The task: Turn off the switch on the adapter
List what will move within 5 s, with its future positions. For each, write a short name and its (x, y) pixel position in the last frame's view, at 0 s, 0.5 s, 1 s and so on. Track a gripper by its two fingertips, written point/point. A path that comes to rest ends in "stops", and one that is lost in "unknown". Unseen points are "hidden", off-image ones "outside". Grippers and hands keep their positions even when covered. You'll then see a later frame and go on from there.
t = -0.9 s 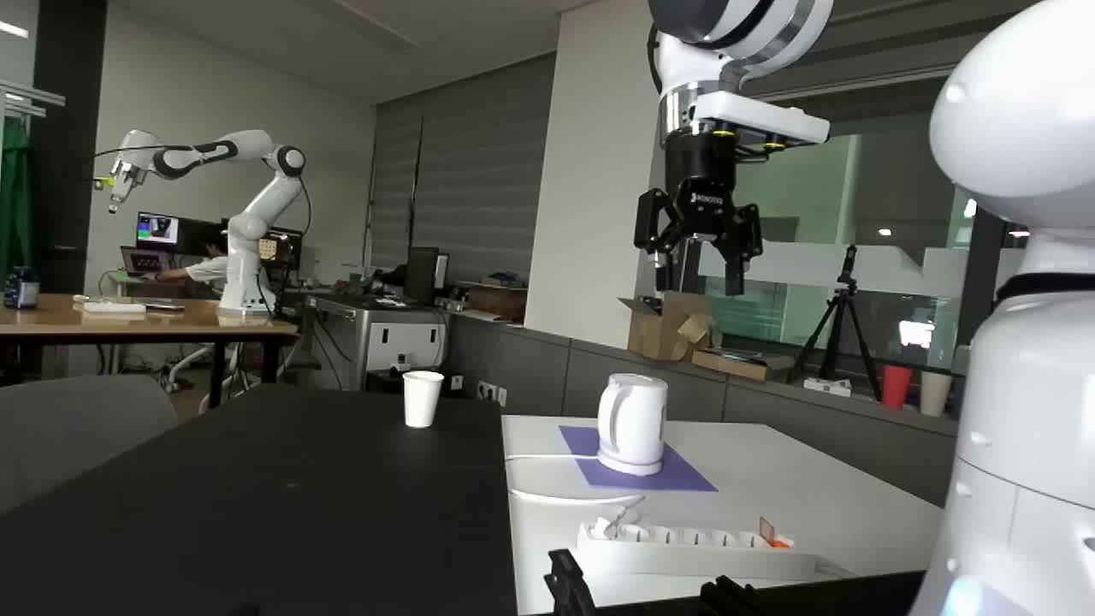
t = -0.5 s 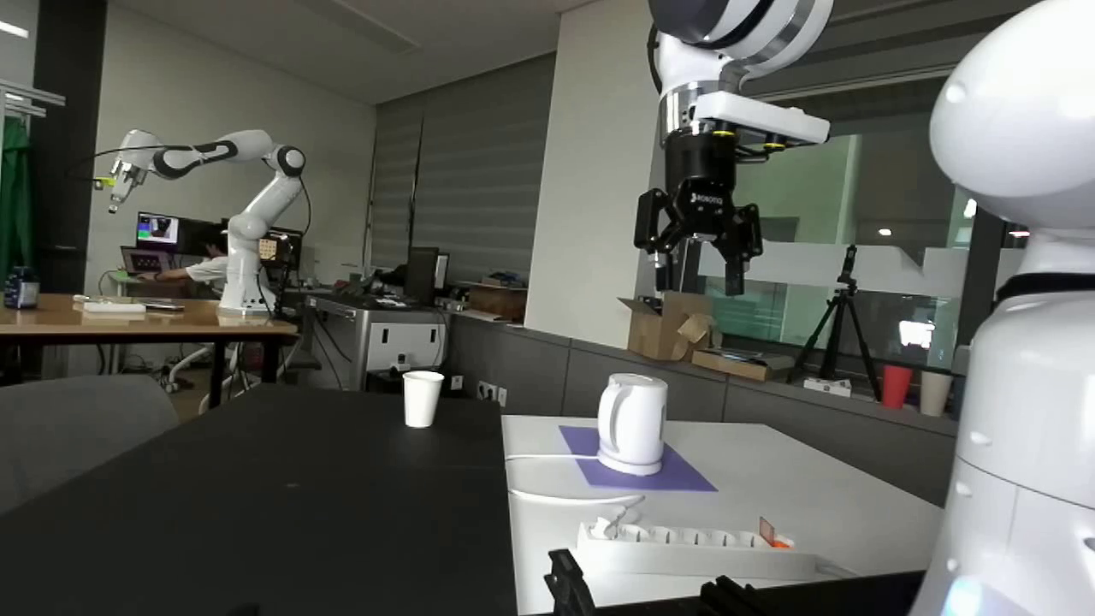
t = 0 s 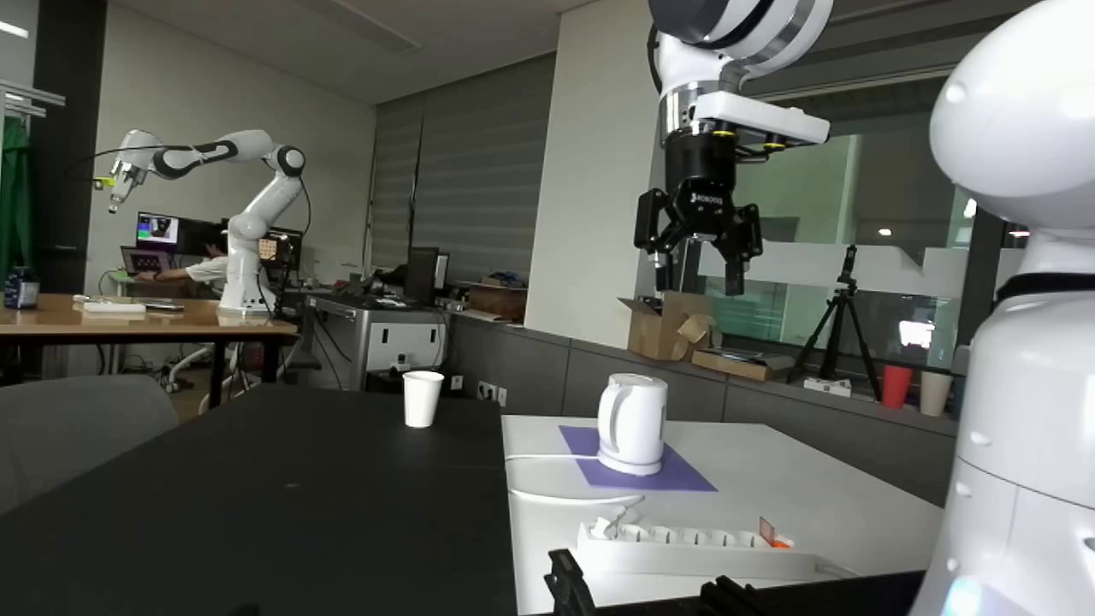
gripper: (728, 294)/(665, 289) (743, 300)/(684, 301) (760, 342)/(726, 341) (751, 379)/(747, 379) (754, 390)/(754, 390) (755, 391)/(754, 391) (754, 391)/(754, 391) (754, 416)/(754, 416) (774, 483)/(773, 483) (792, 525)/(792, 525) (789, 540)/(789, 540)

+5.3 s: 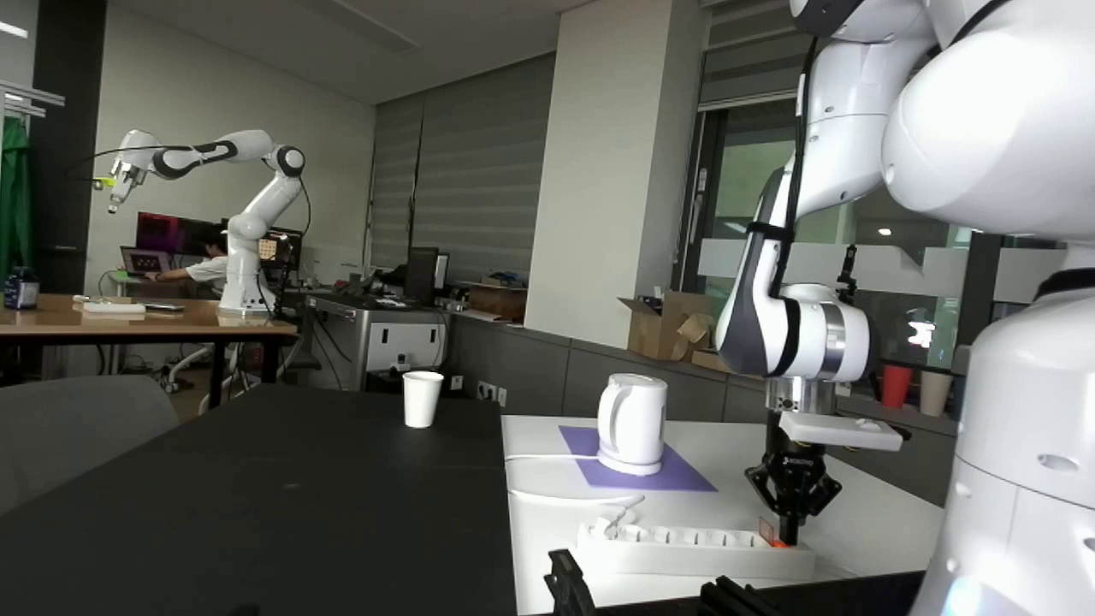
gripper: (789, 540)/(788, 540) (786, 540)/(786, 540) (782, 540)/(781, 539) (779, 541)/(779, 541) (778, 541)/(777, 541) (778, 542)/(778, 542) (780, 542)/(779, 542) (770, 514)/(770, 514) (758, 493)/(758, 493) (772, 456)/(772, 456) (801, 452)/(793, 452)

